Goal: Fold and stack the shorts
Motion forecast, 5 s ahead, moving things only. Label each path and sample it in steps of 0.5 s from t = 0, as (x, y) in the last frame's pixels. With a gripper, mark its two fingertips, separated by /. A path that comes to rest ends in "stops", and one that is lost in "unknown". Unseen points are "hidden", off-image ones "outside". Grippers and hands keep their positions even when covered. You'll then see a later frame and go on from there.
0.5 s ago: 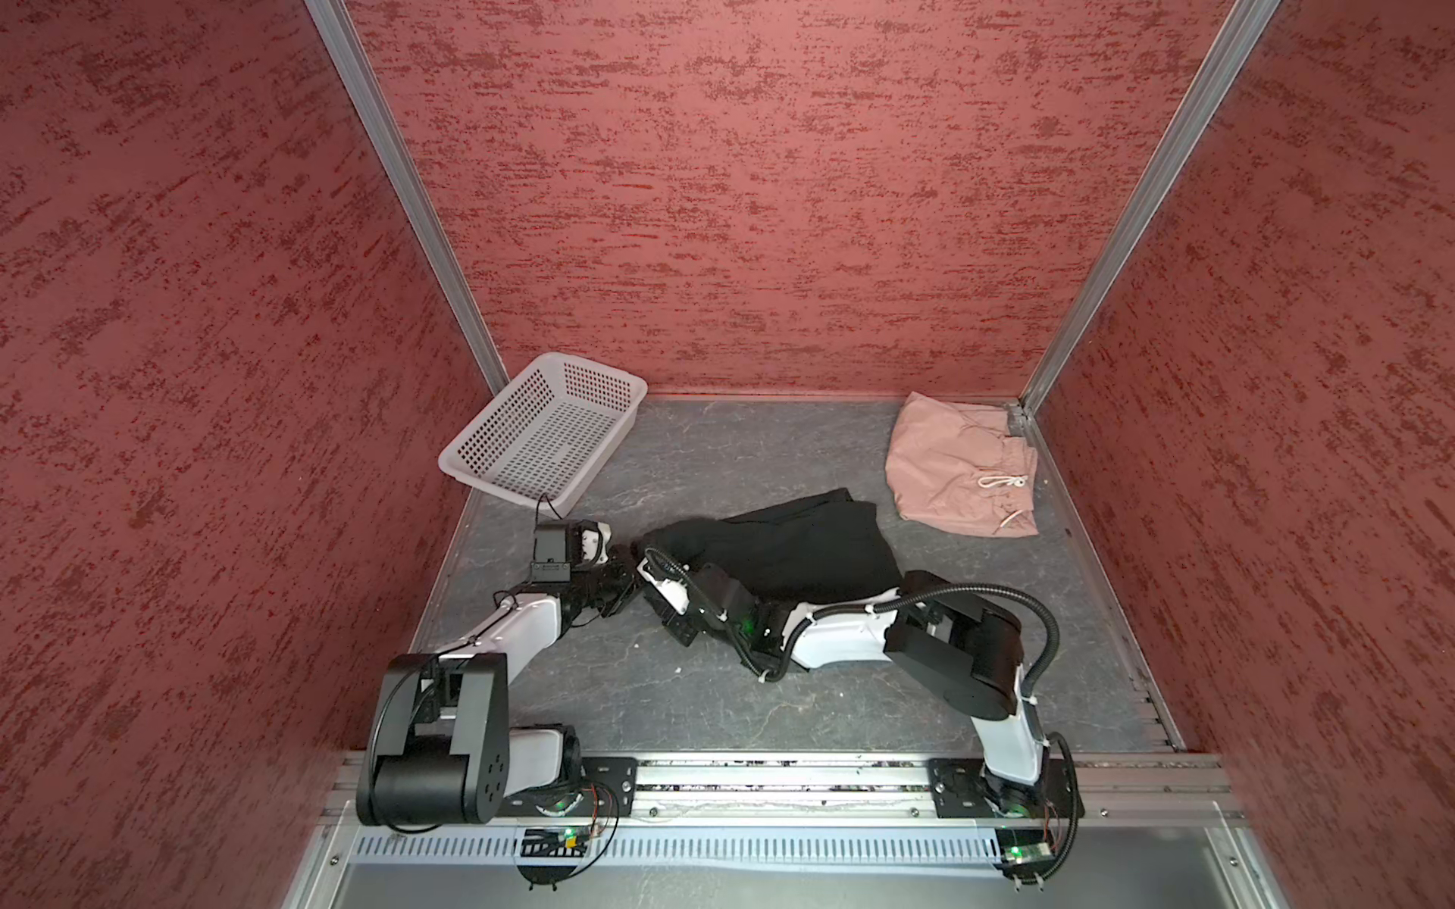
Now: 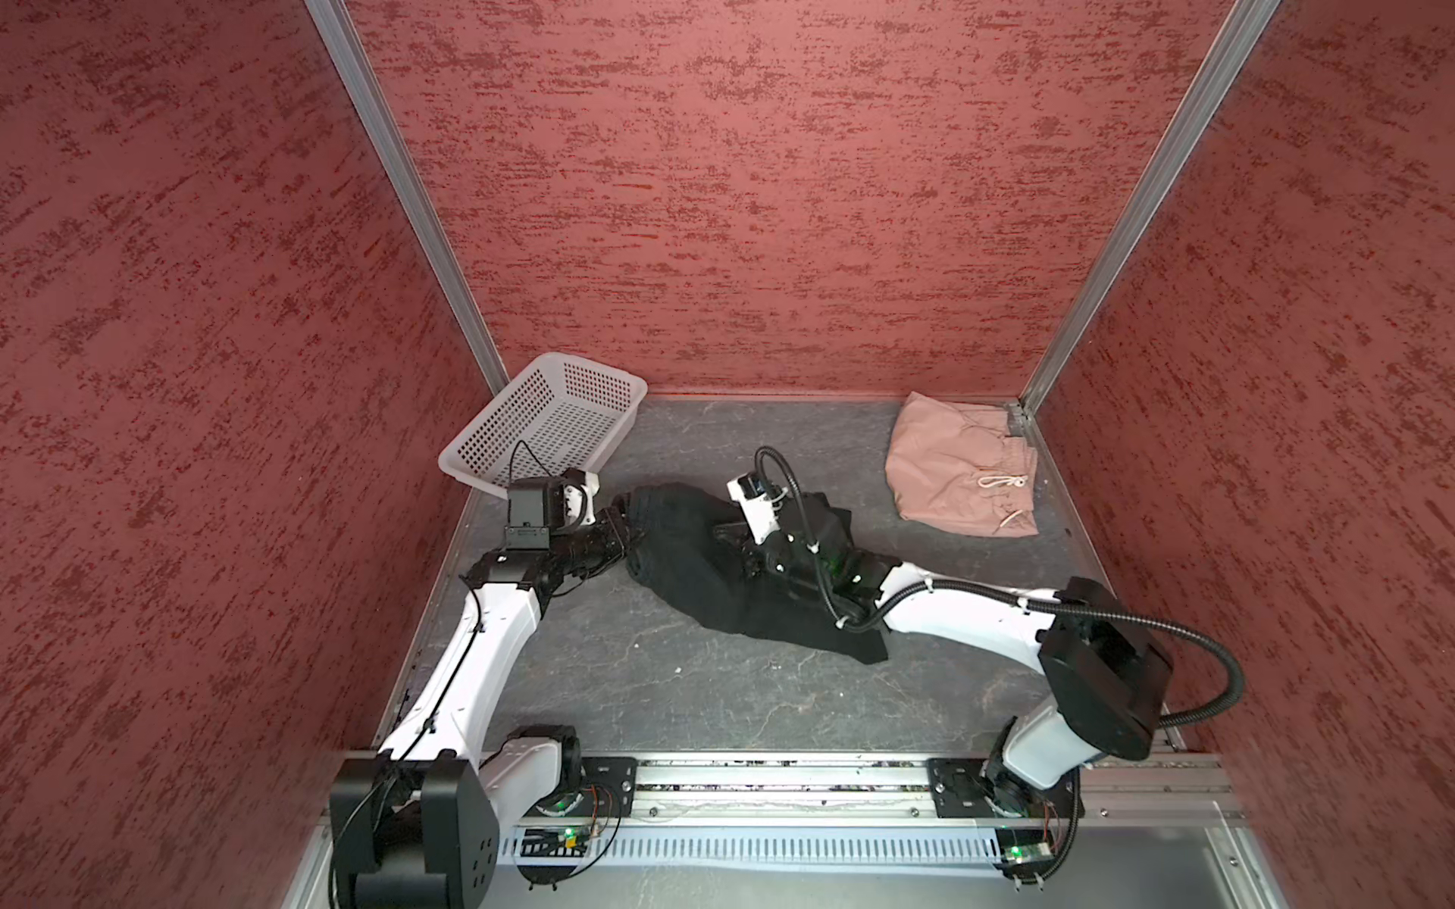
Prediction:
black shorts: (746, 566) (738, 572) (731, 579) (741, 586) (755, 598) (757, 593) (763, 590) stops
robot's left gripper: (643, 533)/(646, 531) (627, 529)/(631, 527) (652, 530)/(657, 529) (710, 530)/(716, 529) (779, 559)/(821, 564) (699, 511)/(755, 505) (662, 581)/(710, 565) (683, 571)/(727, 556) (720, 560)/(751, 554) (719, 578)/(721, 578) (731, 581)/(732, 581)
robot's right gripper: (712, 536)/(712, 536) (686, 598)/(686, 598) (748, 549)/(758, 548) (794, 564)/(802, 566) (813, 547)/(829, 555) (823, 521)/(837, 521) (784, 591)/(795, 591) (793, 555)/(822, 553) (824, 598)/(862, 609) (803, 595)/(836, 606) (785, 592)/(804, 600)

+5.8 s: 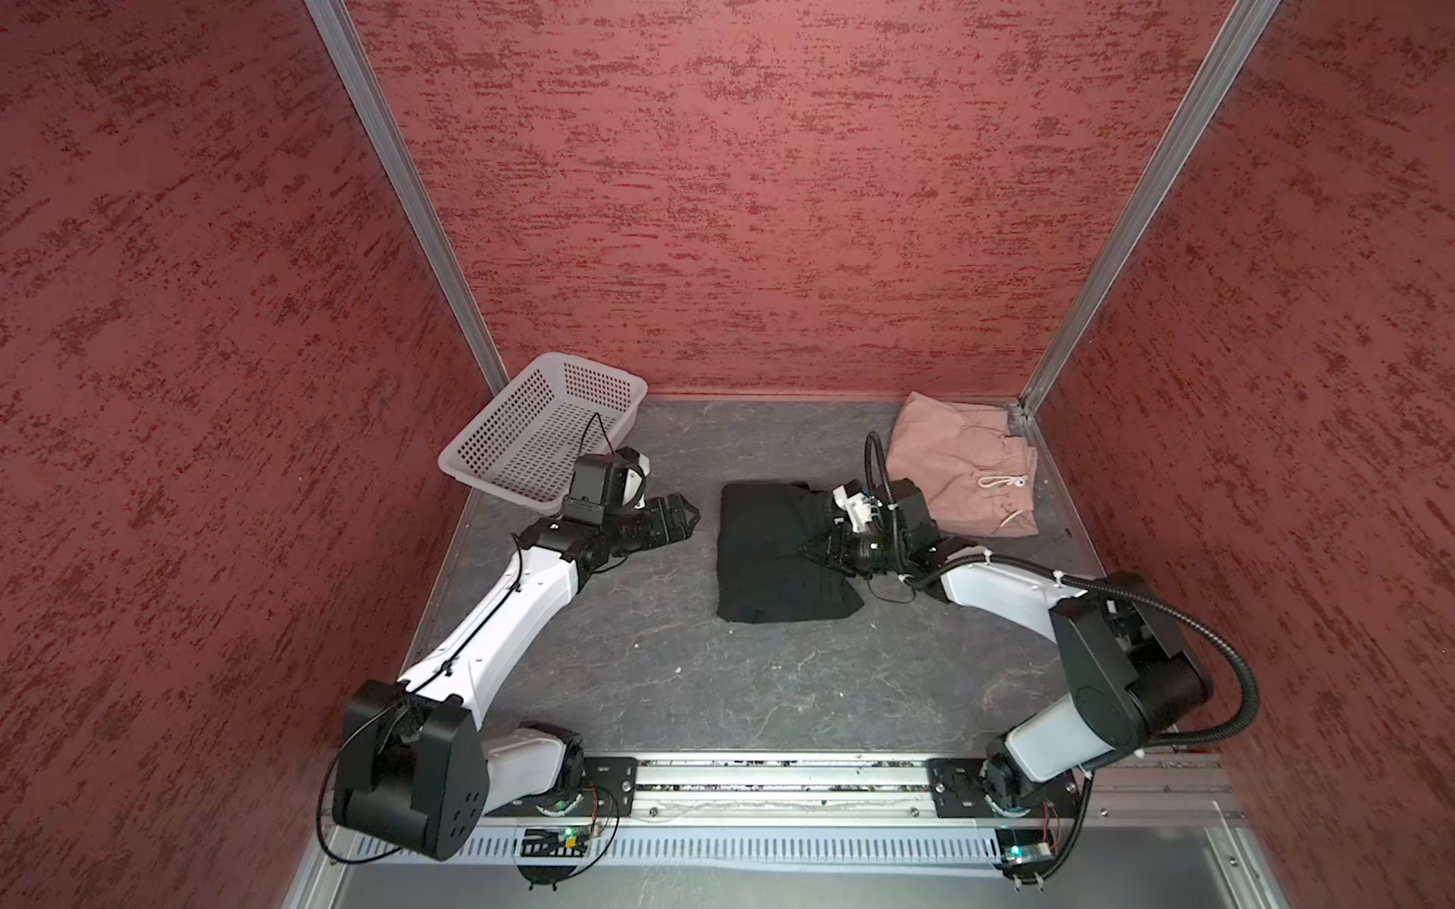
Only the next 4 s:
black shorts: (782, 552) (866, 450) (929, 411) (966, 449) (974, 463) stops
robot's left gripper: (655, 528)/(697, 515) (642, 559)/(686, 544) (632, 561)/(677, 546) (629, 561)/(677, 543) (598, 524)/(652, 510) (529, 540)/(588, 526) (553, 511)/(606, 502) (571, 508)/(624, 506) (571, 507)/(623, 504)
robot's right gripper: (800, 550)/(805, 553) (869, 441)/(875, 444) (948, 388)/(953, 390) (995, 458)/(1005, 467) (1013, 431)/(1052, 452) (981, 511)/(1028, 529) (964, 524)/(1015, 534) (961, 509)/(1016, 517) (948, 522)/(1001, 531)

